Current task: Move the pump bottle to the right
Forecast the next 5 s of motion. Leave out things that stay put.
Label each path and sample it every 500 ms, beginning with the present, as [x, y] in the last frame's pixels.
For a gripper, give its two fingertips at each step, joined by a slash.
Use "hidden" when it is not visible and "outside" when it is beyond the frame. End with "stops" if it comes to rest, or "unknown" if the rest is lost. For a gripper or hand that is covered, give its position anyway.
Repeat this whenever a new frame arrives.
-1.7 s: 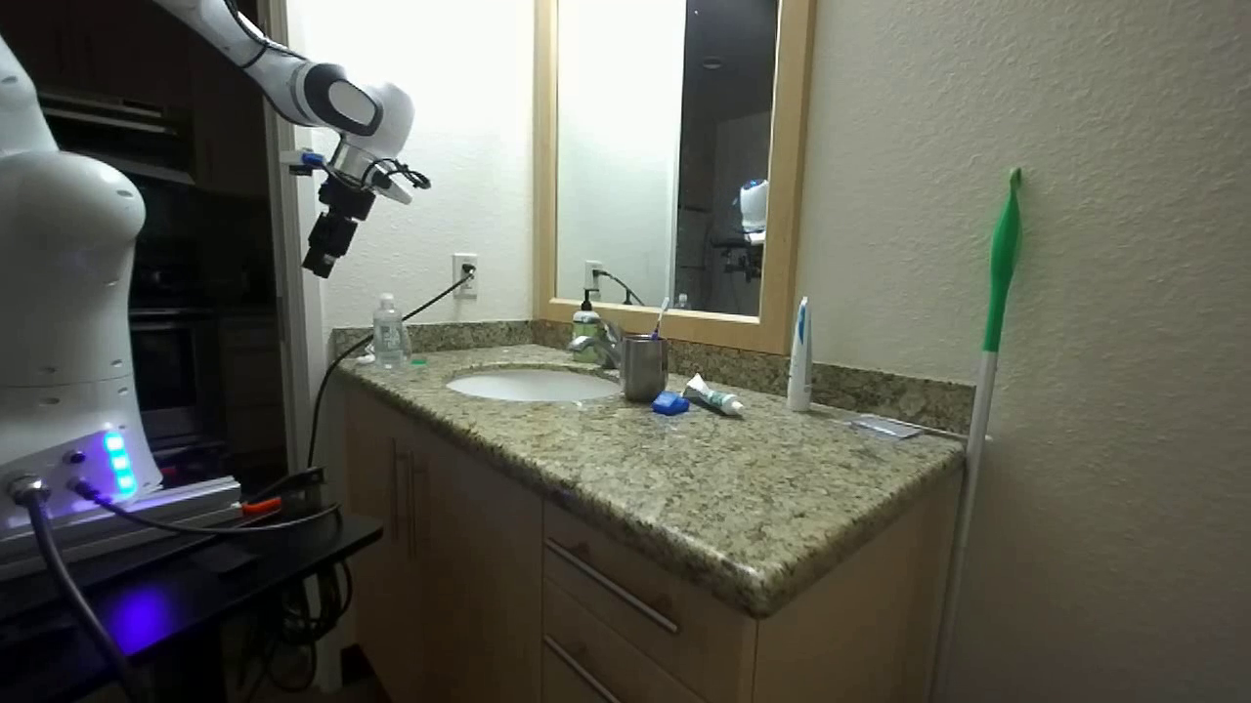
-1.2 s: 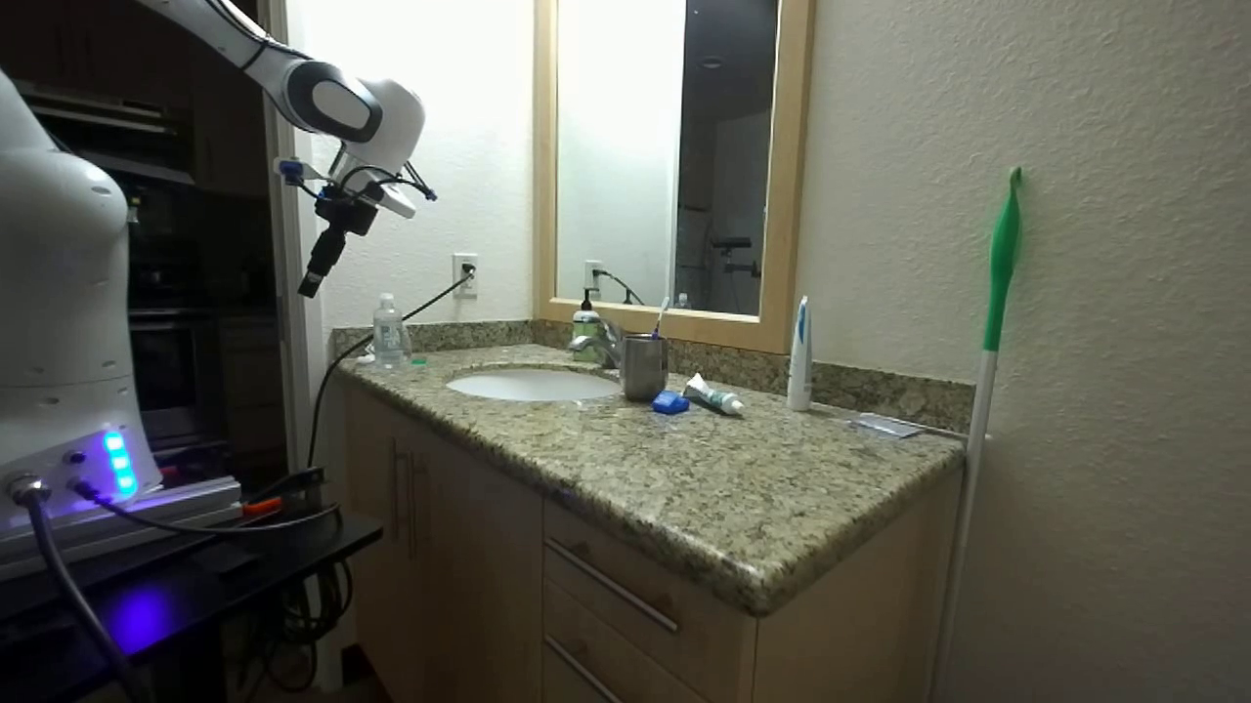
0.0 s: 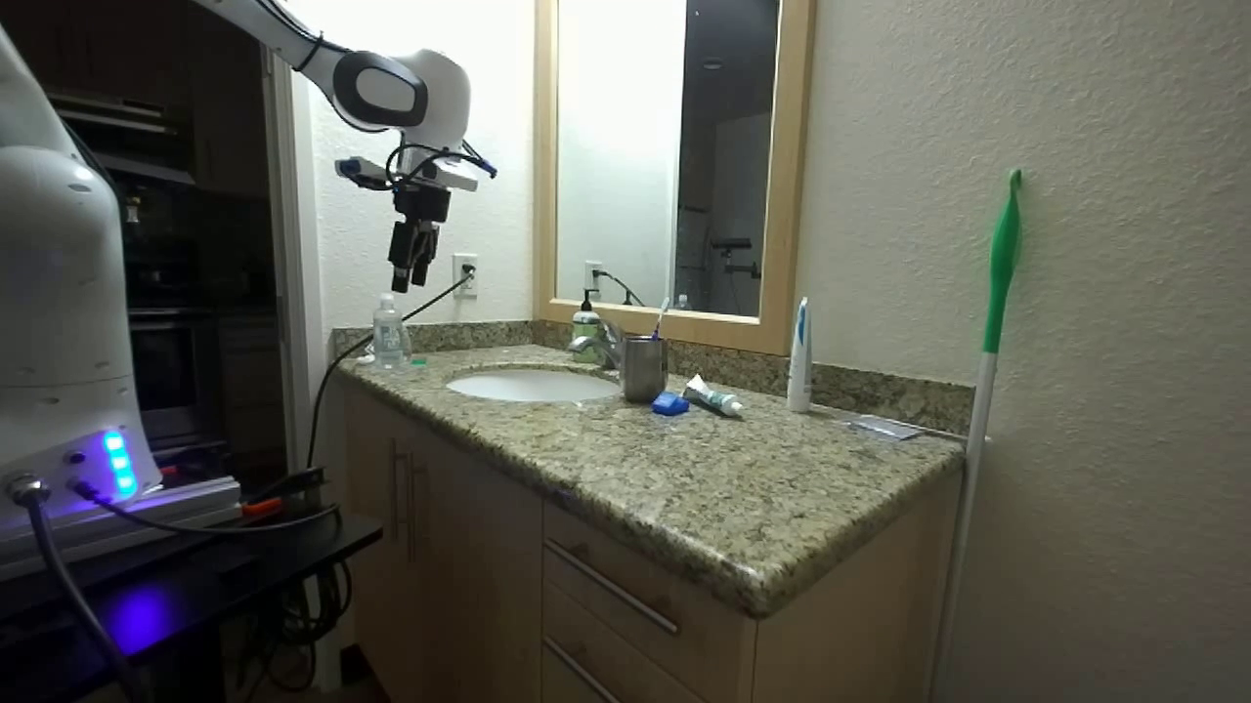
gripper: [403, 292]/[418, 286] [405, 292]/[420, 286] [443, 267]/[455, 247] [456, 255]/[467, 231] [475, 251]/[468, 231] [507, 253]/[491, 238] [529, 253]/[507, 245] [562, 241]/[537, 242] [592, 250]/[570, 255] [591, 263]/[570, 268] [576, 289]/[555, 295]

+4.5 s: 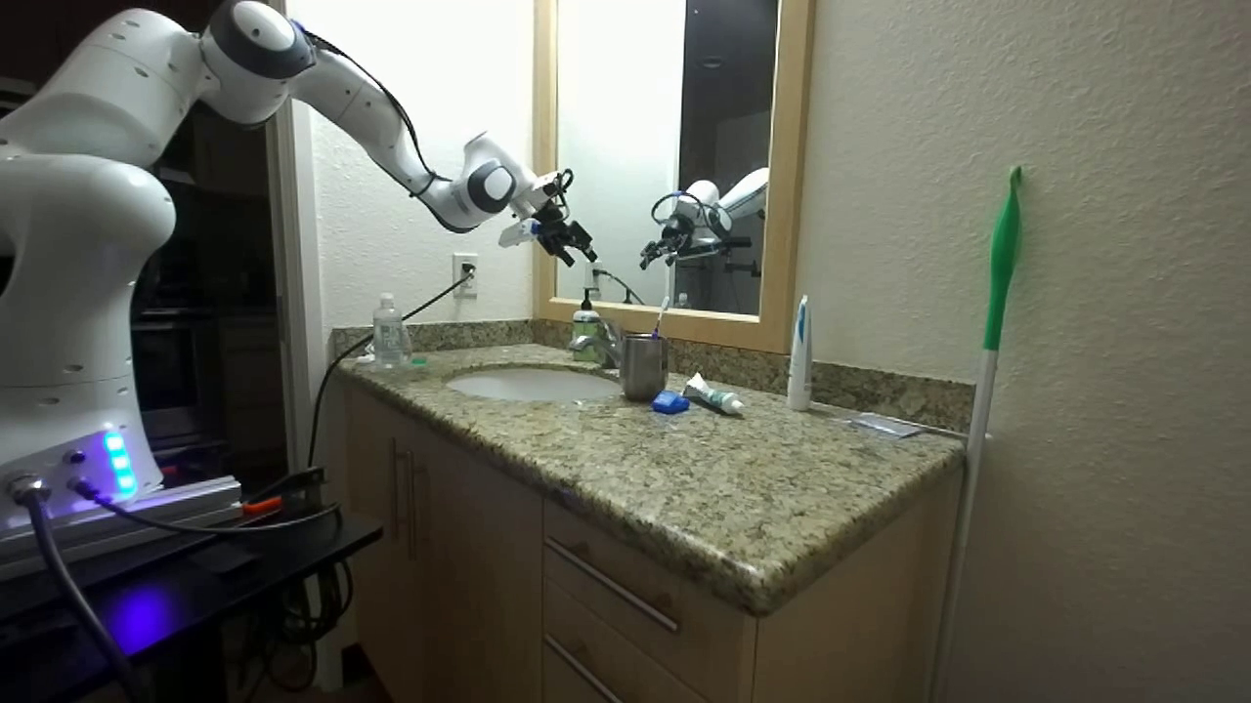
green pump bottle: [586, 332] [586, 332] [586, 332] [586, 332] [586, 332] [587, 331] [587, 319] [588, 308] [603, 280] [628, 255] [628, 282]
gripper: [593, 260]/[571, 265] [576, 289]/[555, 295] [574, 305]/[558, 305] [577, 303]/[561, 300] [582, 304]/[567, 301] [589, 299]/[577, 297] [588, 301]/[583, 300] [589, 286]/[587, 285] [597, 250]/[595, 249] [636, 188]/[635, 189] [642, 216]/[641, 218]

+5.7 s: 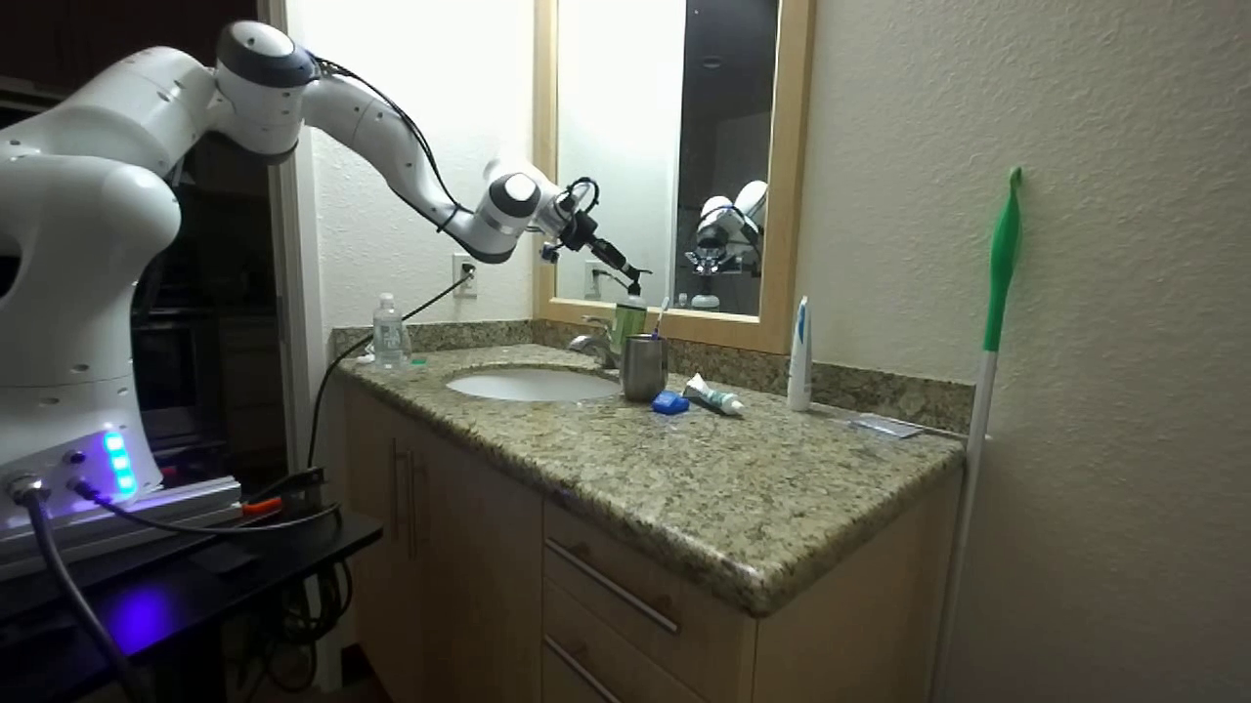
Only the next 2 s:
green pump bottle: [629, 318] [653, 330] [675, 340] [680, 343] [684, 346]
gripper: [634, 275]/[633, 276] [641, 293]/[640, 293] [674, 295]/[673, 295] stops

